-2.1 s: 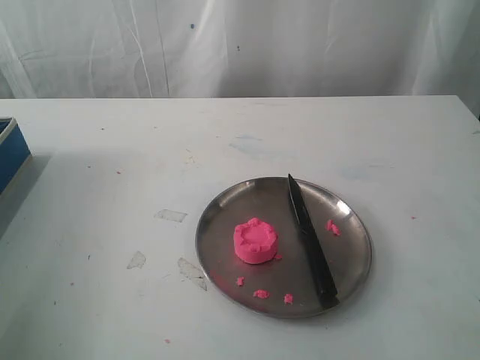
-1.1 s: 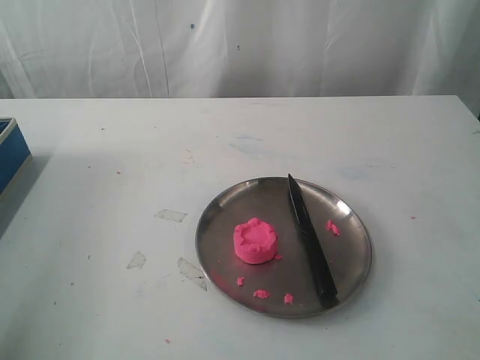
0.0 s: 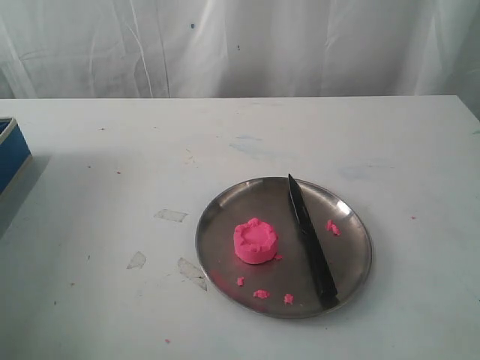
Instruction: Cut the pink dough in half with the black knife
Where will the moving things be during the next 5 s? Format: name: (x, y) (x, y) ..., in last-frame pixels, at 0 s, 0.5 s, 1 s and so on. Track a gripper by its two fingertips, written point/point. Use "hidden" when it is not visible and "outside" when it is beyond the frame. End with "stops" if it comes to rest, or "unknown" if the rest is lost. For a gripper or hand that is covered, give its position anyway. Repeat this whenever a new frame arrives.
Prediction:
black knife: (311, 238) (311, 238) (311, 238) (311, 238) (311, 238) (311, 238) (311, 238) (302, 235) (302, 231) (326, 264) (332, 280)
robot's right gripper: outside outside (454, 128)/(454, 128) (344, 205)/(344, 205) (306, 246)/(329, 236) (301, 266)/(330, 253) (305, 270)/(328, 260) (310, 270)/(326, 264) (311, 259)/(326, 253) (344, 300)/(361, 292) (349, 314)/(365, 305)

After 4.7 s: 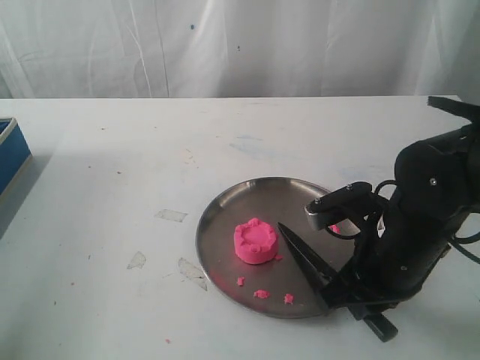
black knife: (335, 280) (330, 281) (329, 278) (329, 278) (329, 278) (329, 278) (327, 277) (319, 268) (365, 114) (400, 29) (409, 43)
robot's right gripper: (351, 314)/(368, 306) (347, 315)/(366, 305) (345, 286)/(366, 274) (345, 274)/(364, 273) (357, 307)/(392, 302) (341, 331)/(373, 327) (334, 340)/(352, 340) (337, 328)/(347, 328) (347, 221)/(358, 219) (419, 123)/(435, 118) (414, 129)/(430, 125)

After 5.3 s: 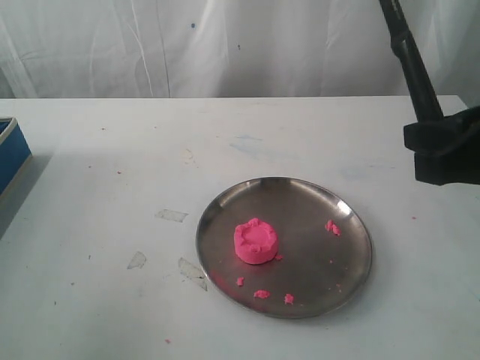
black knife: (405, 47) (409, 44) (406, 67) (380, 112) (348, 143) (292, 191) (297, 211) (295, 225) (292, 236) (286, 244) (285, 245)
robot's left gripper: outside (44, 154)/(47, 155) (173, 251)/(174, 254) (225, 250)/(226, 253) (218, 211)/(220, 213) (116, 138)/(119, 140) (162, 220)/(164, 222) (192, 181)/(194, 183) (194, 176)/(196, 177) (197, 173)/(199, 175) (219, 196)/(220, 198)
robot's right gripper: (405, 136)/(420, 132) (405, 129)/(421, 126) (406, 145)/(421, 142) (384, 178)/(398, 176) (351, 199)/(363, 196) (328, 254)/(339, 246) (335, 258)/(345, 249) (331, 276)/(341, 267) (325, 291)/(335, 283) (323, 294)/(332, 286) (322, 299)/(331, 290)

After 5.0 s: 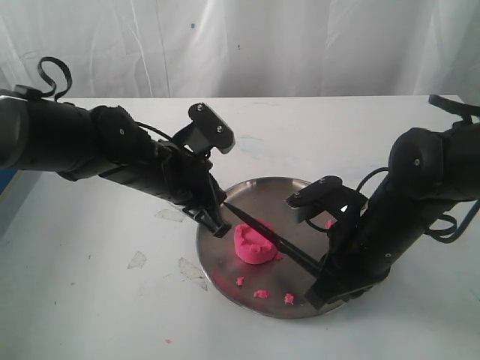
robot's left gripper: (219, 196)/(220, 198) (219, 202)/(221, 204) (223, 195)/(225, 197) (239, 213)/(241, 214) (238, 214)/(240, 215) (238, 214)/(240, 216) (238, 214)/(239, 216) (243, 173)/(244, 175) (246, 190)/(248, 192) (240, 194)/(242, 196) (220, 194)/(222, 196)

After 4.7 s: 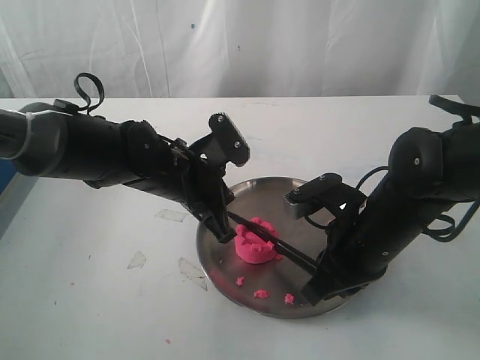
robot's left gripper: (229, 196)/(230, 198) (220, 195)/(222, 197) (218, 207)/(219, 209) (217, 203)/(219, 205) (233, 211)/(235, 213) stops

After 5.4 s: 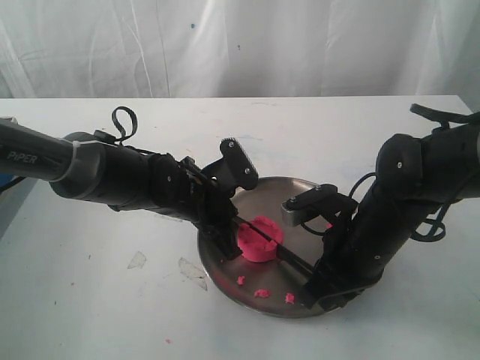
black knife: (283, 252) (283, 251) (283, 251) (283, 250) (283, 250) (283, 250) (283, 250) (283, 250) (285, 248) (294, 239) (299, 233)
pink dough: (259, 239) (260, 239) (260, 239) (260, 239) (260, 239) (260, 239) (260, 239) (260, 239) (261, 238) (266, 234) (269, 232)
robot's left gripper: (232, 214)/(233, 216) (232, 214)/(233, 216) (232, 214)/(233, 216) (231, 218)/(233, 220) (231, 218)/(233, 220) (238, 172)/(239, 174) (215, 144)/(216, 147) (76, 152)/(77, 155) (74, 171)/(76, 174) (90, 157)/(92, 159) (99, 171)/(101, 173)
robot's right gripper: (317, 306)/(326, 298) (317, 305)/(326, 297) (313, 298)/(325, 289) (313, 296)/(324, 287) (313, 296)/(324, 287) (313, 296)/(324, 287) (313, 296)/(324, 287) (316, 296)/(327, 287) (317, 294)/(327, 285) (325, 281)/(336, 272) (324, 272)/(335, 265)

